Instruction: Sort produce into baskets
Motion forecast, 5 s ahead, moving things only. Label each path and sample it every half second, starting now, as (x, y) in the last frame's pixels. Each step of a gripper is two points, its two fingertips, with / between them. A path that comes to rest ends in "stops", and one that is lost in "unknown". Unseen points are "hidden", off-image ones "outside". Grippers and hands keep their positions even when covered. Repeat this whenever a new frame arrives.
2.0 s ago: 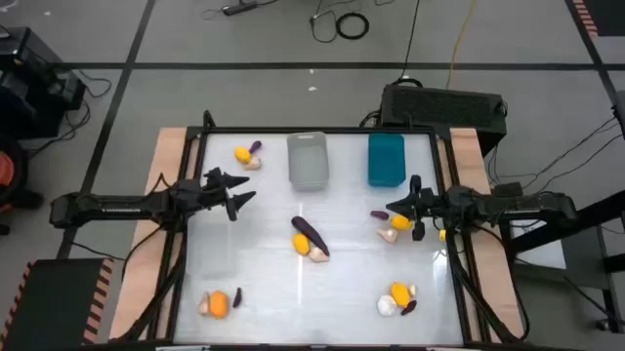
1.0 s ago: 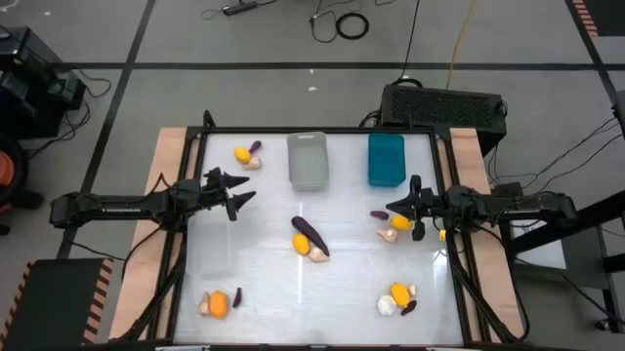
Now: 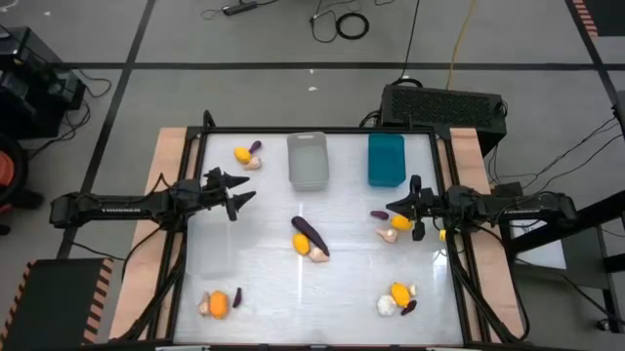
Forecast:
robot's left gripper: (251, 180)/(257, 193) (251, 180)/(257, 193) (252, 182)/(257, 195) (253, 186)/(257, 194) (253, 171)/(253, 183) (253, 150)/(255, 170) (285, 159)/(284, 181) (307, 190)/(299, 208) (310, 212)/(299, 227) stops
robot's right gripper: (386, 207)/(386, 207) (386, 207)/(386, 207) (386, 206)/(386, 206) (386, 204)/(386, 204) (397, 192)/(396, 187) (385, 180)/(385, 166) (350, 188)/(351, 169) (341, 214)/(342, 196) (347, 229)/(349, 213) (356, 234)/(356, 233) (355, 231)/(355, 231)

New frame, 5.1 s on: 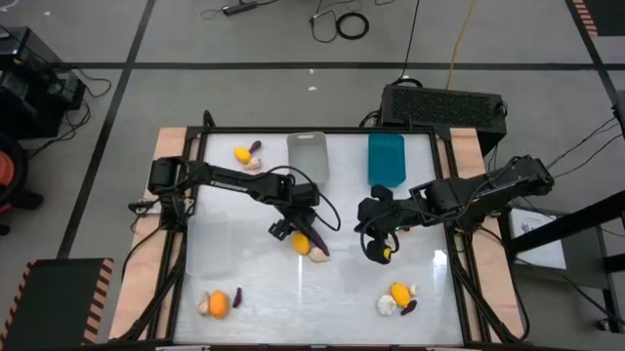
large purple eggplant: (311, 234) (312, 232) (316, 218) (297, 193) (260, 189) (222, 216) (209, 235) (210, 241) hidden hidden (209, 247)
robot's left gripper: (308, 215)/(297, 229) (306, 218)/(299, 227) (306, 208)/(302, 215) (282, 188)/(283, 196) (235, 196)/(242, 200) (209, 232)/(217, 234) (192, 250)/(201, 252) (190, 250)/(204, 255) (202, 237)/(216, 245) (241, 190)/(252, 202) (278, 176)/(282, 192)
robot's right gripper: (355, 231)/(355, 231) (355, 228)/(355, 228) (355, 219)/(355, 219) (353, 194)/(353, 194) (339, 179)/(339, 179) (329, 181)/(329, 181) (327, 180)/(327, 180) (328, 177)/(328, 177) (341, 185)/(341, 185) (367, 194)/(370, 189) (374, 213)/(383, 198)

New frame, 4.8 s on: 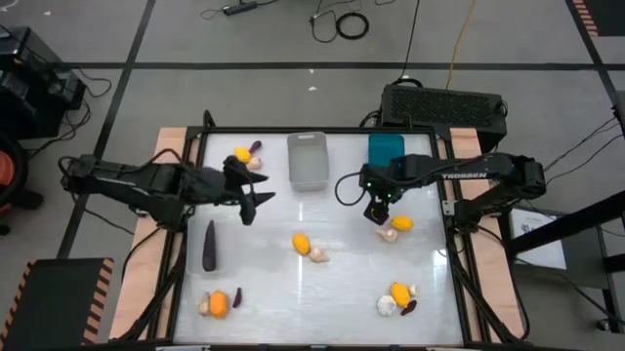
small purple eggplant: (380, 214) hidden hidden (371, 212) (330, 207) (272, 227) (228, 234) (216, 240) (219, 246) (224, 255) (225, 259)
robot's left gripper: (270, 177)/(276, 193) (285, 168)/(290, 183) (285, 160)/(290, 174) (266, 162)/(273, 174) (241, 189)/(246, 200) (232, 185)/(238, 196) (228, 180)/(236, 191) (226, 179)/(234, 190) (226, 180)/(234, 190) (226, 180)/(234, 190) (232, 177)/(241, 188)
robot's right gripper: (373, 209)/(380, 196) (374, 217)/(384, 202) (380, 220)/(388, 207) (381, 216)/(382, 214) (333, 209)/(334, 207) (274, 230)/(275, 227) (230, 235)/(231, 231) (213, 240)/(214, 236) (218, 247)/(220, 241) (217, 248)/(221, 236) (253, 239)/(256, 225)

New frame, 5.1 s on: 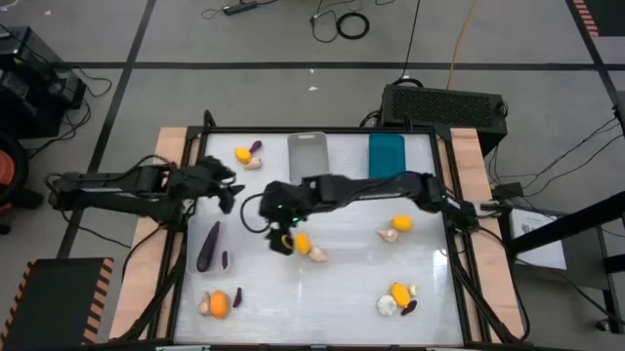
robot's left gripper: (237, 174)/(246, 185) (254, 149)/(264, 160) (252, 141)/(262, 149) (253, 141)/(262, 149) (254, 147)/(261, 152) (254, 141)/(256, 143) (250, 148)/(252, 151) (223, 192)/(225, 193) (226, 227)/(229, 228) (209, 238)/(213, 241) (205, 245)/(207, 247)
robot's right gripper: (267, 237)/(269, 223) (319, 242)/(321, 227) (335, 245)/(337, 230) (337, 238)/(339, 223) (339, 241)/(340, 225) (336, 241)/(337, 225) (335, 237)/(336, 221) (349, 225)/(348, 220) (376, 236)/(376, 236) (378, 257)/(378, 257) (371, 260)/(371, 259)

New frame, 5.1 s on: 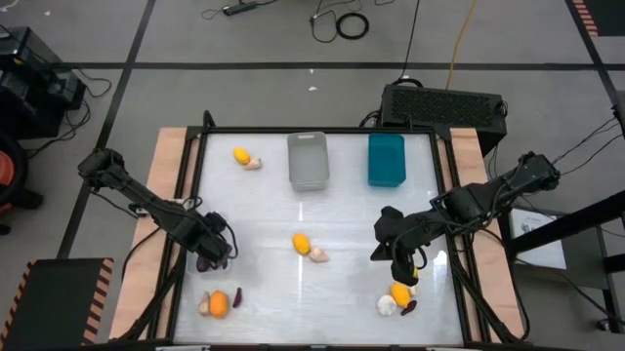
small dark purple eggplant: (409, 307) (409, 307) (409, 307) hidden hidden hidden hidden hidden (406, 304) (390, 282) (345, 234)
robot's left gripper: (205, 244)/(208, 248) (212, 243)/(221, 256) (256, 243)/(259, 259) (266, 228)/(268, 244) (268, 221)/(270, 237) (268, 218)/(271, 233) (269, 217)/(272, 232) (269, 216)/(272, 230) (269, 216)/(272, 230) (272, 223)/(275, 237) (310, 214)/(309, 229)
robot's right gripper: (371, 259)/(371, 259) (371, 260)/(371, 260) (389, 286)/(390, 283) (404, 311)/(414, 300) (409, 308)/(423, 301) (410, 309)/(422, 298) (409, 310)/(417, 296) (410, 309)/(413, 304) (417, 309)/(418, 308) (392, 276)/(393, 275) (349, 234)/(349, 233)

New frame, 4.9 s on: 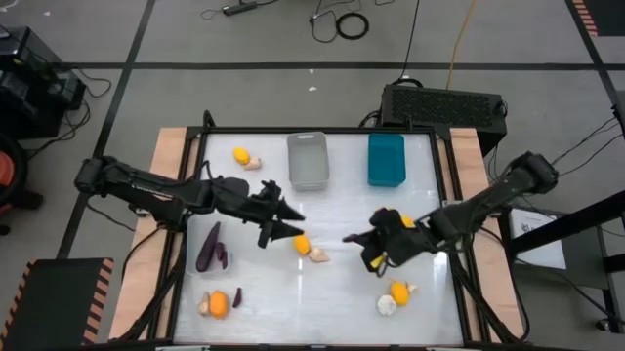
small dark purple eggplant: (351, 238) (333, 227) (329, 227) (329, 226) (325, 225) (302, 224) (279, 223) (219, 242) (220, 244) (221, 247) hidden
robot's left gripper: (306, 220)/(304, 233) (321, 220)/(318, 240) (328, 218)/(327, 238) (328, 218)/(327, 235) (328, 224)/(328, 230) (327, 222)/(327, 223) (275, 222)/(275, 222) (206, 234)/(207, 234) (210, 231)/(214, 236) (241, 249)/(243, 254) (242, 290)/(246, 294)
robot's right gripper: (355, 238)/(356, 237) (335, 228)/(336, 227) (334, 229)/(335, 228) (334, 229)/(335, 228) (333, 226)/(334, 225) (332, 229)/(335, 224) (333, 242)/(337, 230) stops

